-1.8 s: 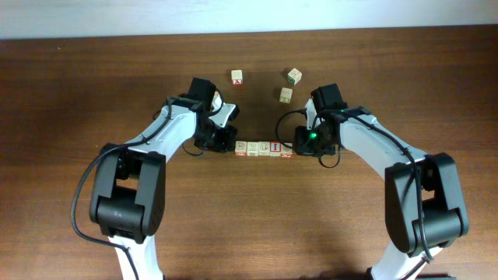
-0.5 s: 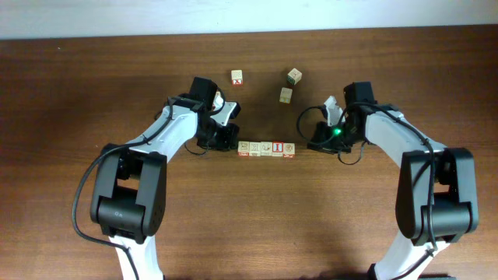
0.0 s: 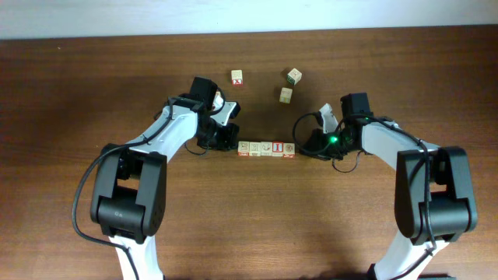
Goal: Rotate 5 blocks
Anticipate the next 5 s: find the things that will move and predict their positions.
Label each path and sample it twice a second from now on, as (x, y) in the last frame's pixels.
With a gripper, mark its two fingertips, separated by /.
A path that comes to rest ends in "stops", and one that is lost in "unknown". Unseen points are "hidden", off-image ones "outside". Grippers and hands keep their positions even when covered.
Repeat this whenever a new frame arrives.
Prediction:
wooden letter block 1 (red-sided): (244, 149) (243, 149) (242, 148) (240, 147) (237, 146) (233, 145) (232, 145) (229, 144) (226, 143) (231, 144) (236, 145)
wooden letter block 2 (pale): (255, 149) (255, 149) (253, 148) (251, 148) (249, 147) (244, 147) (243, 145) (238, 143) (234, 141) (237, 141) (239, 141)
wooden letter block 3 (leaf picture): (266, 149) (266, 149) (264, 148) (263, 148) (260, 148) (256, 147) (253, 145) (248, 142) (243, 139) stops
wooden letter block 4 (red I): (278, 149) (277, 149) (276, 149) (274, 148) (271, 148) (267, 148) (265, 145) (259, 141) (253, 137) (249, 135) (245, 134)
wooden letter block 5 (ball picture): (289, 150) (288, 151) (287, 150) (286, 149) (283, 150) (279, 149) (276, 145) (270, 140) (265, 135) (258, 133) (251, 130)
robot's left gripper: (236, 146)/(236, 146) (236, 146)/(236, 146) (235, 146)/(235, 146) (233, 145)/(233, 145) (232, 145)/(232, 145) (228, 144)/(228, 144) (227, 144)/(227, 144) (221, 143)/(221, 143) (219, 143)/(219, 143) (216, 143)/(216, 143) (222, 145)/(222, 145)
robot's right gripper: (301, 151)/(301, 151) (296, 151)/(296, 151) (294, 151)/(294, 151) (292, 150)/(292, 150) (290, 150)/(290, 150) (285, 150)/(285, 150) (285, 147)/(285, 147) (276, 143)/(276, 143) (271, 135)/(271, 135) (259, 131)/(259, 131) (256, 122)/(256, 122)

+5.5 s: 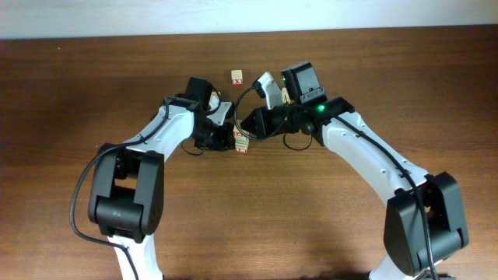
robot's left gripper: (234, 146)/(234, 146) (234, 142)/(234, 142) (215, 119)/(215, 119) (209, 101)/(209, 101) stops
robot's right gripper: (243, 128)/(243, 128) (247, 126)/(247, 126) (247, 126)/(247, 126) (248, 124)/(248, 124) (244, 125)/(244, 125) (245, 125)/(245, 125) (243, 123)/(243, 123) (248, 123)/(248, 123) (248, 122)/(248, 122) (245, 120)/(245, 120) (254, 110)/(255, 110)

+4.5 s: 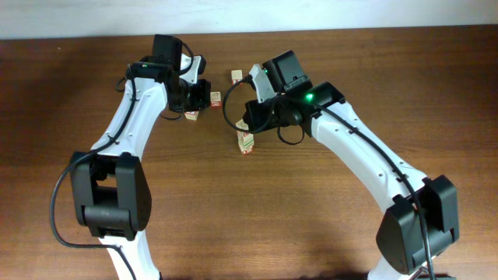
robot's left gripper: (209, 102)/(209, 102) (208, 101)/(208, 101) (167, 93)/(203, 91) (166, 93)/(203, 91) (166, 93)/(203, 91) (166, 93)/(203, 91) (166, 93)/(203, 91) (166, 93)/(203, 91) (165, 92)/(202, 91) (156, 117)/(194, 119) (143, 158)/(184, 166)
robot's right gripper: (245, 120)/(245, 120) (254, 110)/(255, 110) (324, 108)/(335, 106) (338, 135)/(389, 122) (351, 129)/(402, 119) (358, 148)/(406, 139) (340, 173)/(381, 164) stops

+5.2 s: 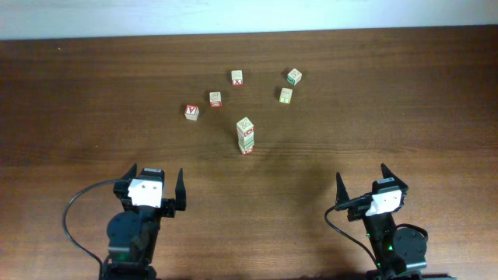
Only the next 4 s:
robot's left gripper: (137, 164)/(180, 170) (121, 169)/(163, 170) (117, 177)/(161, 177) stops

